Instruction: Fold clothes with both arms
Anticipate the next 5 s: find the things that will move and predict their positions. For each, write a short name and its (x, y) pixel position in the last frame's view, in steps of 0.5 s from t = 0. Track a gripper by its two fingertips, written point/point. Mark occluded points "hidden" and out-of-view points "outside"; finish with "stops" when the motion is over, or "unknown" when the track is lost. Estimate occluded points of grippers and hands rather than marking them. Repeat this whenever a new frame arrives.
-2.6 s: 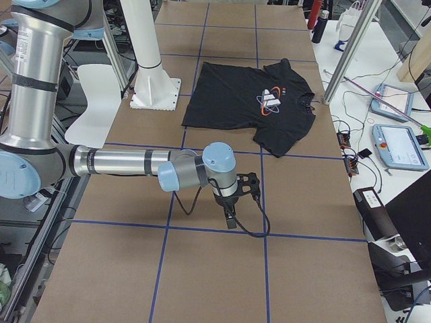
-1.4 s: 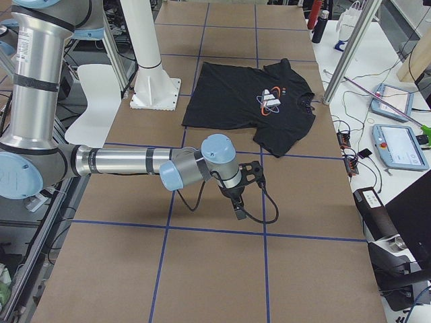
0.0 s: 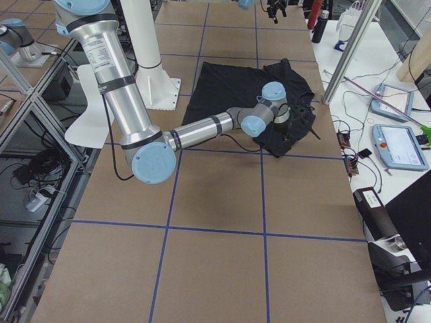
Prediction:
robot's left gripper: (284, 18)/(276, 24) (287, 24)/(279, 31) (287, 24)/(279, 32) (287, 25)/(279, 32) (287, 25)/(279, 32) (287, 25)/(279, 32) (287, 24)/(279, 31) (287, 24)/(279, 31) (288, 24)/(279, 31) (287, 25)/(279, 32) (284, 29)/(279, 35)
robot's right gripper: (284, 134)/(288, 150) (282, 140)/(284, 154) (279, 148)/(280, 161) (279, 152)/(281, 159) (282, 151)/(282, 151) (286, 138)/(287, 138) (289, 118)/(289, 118) (287, 110)/(287, 110) (282, 110)/(282, 110) (282, 105)/(280, 114) (284, 110)/(284, 123)

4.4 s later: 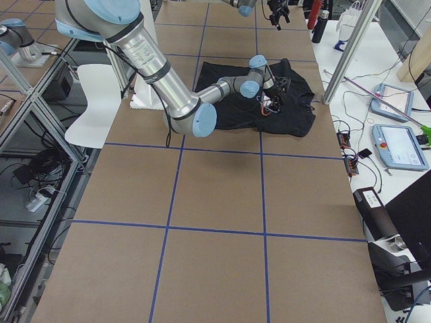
robot's left gripper: (287, 24)/(279, 31) (285, 29)/(279, 35) (288, 35)/(284, 42) (295, 43)/(293, 51) (295, 50)/(292, 58) (290, 54)/(287, 62) (286, 55)/(283, 63) (283, 60)/(282, 65) (282, 63)/(281, 65) (282, 60)/(282, 61) (283, 62)/(283, 62)
robot's right gripper: (282, 106)/(280, 113) (284, 108)/(283, 121) (283, 127)/(286, 142) (273, 155)/(279, 172) (269, 162)/(275, 180) stops

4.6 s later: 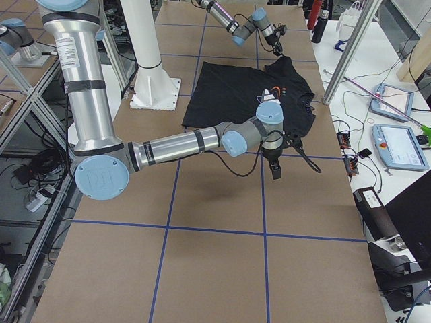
robot's left gripper: (283, 60)/(283, 60) (282, 63)/(282, 63) (278, 77)/(278, 77) (279, 78)/(280, 81) (272, 62)/(271, 70) (256, 44)/(251, 49) (245, 42)/(240, 46) (228, 46)/(224, 51) (216, 52)/(212, 58) (206, 58)/(203, 64) (204, 61)/(202, 65)
robot's right gripper: (270, 160)/(275, 178) (270, 160)/(275, 178) (270, 160)/(275, 178) (270, 160)/(275, 178) (268, 149)/(272, 166) (250, 125)/(251, 142) (228, 113)/(226, 128) (205, 111)/(203, 125) (200, 110)/(197, 124) stops

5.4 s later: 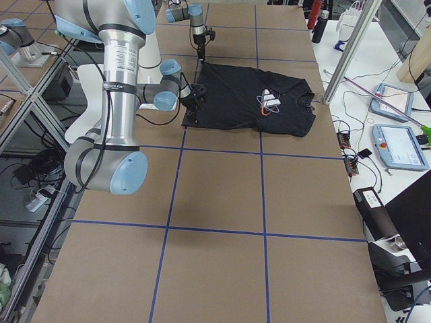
robot's right gripper: (200, 110)/(198, 124) (200, 110)/(198, 124) (200, 110)/(198, 124) (201, 110)/(198, 124) (200, 112)/(198, 126) (196, 115)/(194, 128) (189, 117)/(187, 128) (184, 122)/(183, 128) stops

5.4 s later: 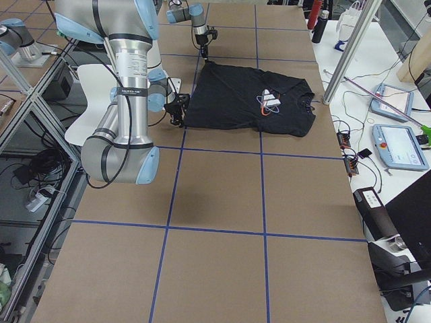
black printed T-shirt: (250, 101) (250, 101) (250, 100) (240, 98) (226, 95) (212, 93) (220, 97) (230, 102) (233, 102) stops
robot's left gripper: (207, 63)/(207, 63) (207, 63)/(207, 63) (207, 63)/(207, 63) (212, 56)/(212, 57) (214, 41)/(214, 41) (188, 27)/(188, 27) (201, 42)/(201, 42) (230, 46)/(230, 46) (247, 44)/(247, 44) (257, 56)/(257, 56) (263, 64)/(263, 64)
robot's right gripper: (182, 124)/(182, 127) (183, 122)/(182, 125) (185, 122)/(185, 123) (193, 115)/(193, 116) (182, 93)/(182, 93) (152, 75)/(151, 76) (172, 88)/(172, 88) (202, 97)/(202, 98) (224, 102)/(224, 103) (237, 112)/(237, 113) (241, 123)/(241, 123)

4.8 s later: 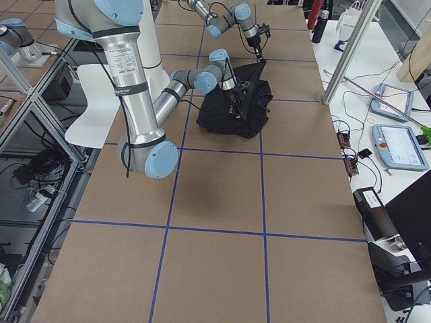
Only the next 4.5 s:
robot's left gripper: (262, 62)/(262, 62) (265, 65)/(265, 66) (267, 70)/(267, 70) (268, 72)/(268, 73) (265, 59)/(262, 66) (250, 54)/(244, 61) (236, 58)/(229, 63) (225, 66)/(220, 69) (222, 69)/(220, 71) (223, 69)/(223, 69)
robot's right gripper: (241, 120)/(240, 120) (244, 126)/(244, 126) (246, 133)/(246, 133) (248, 131)/(247, 132) (250, 117)/(247, 126) (247, 113)/(246, 125) (238, 113)/(239, 126) stops

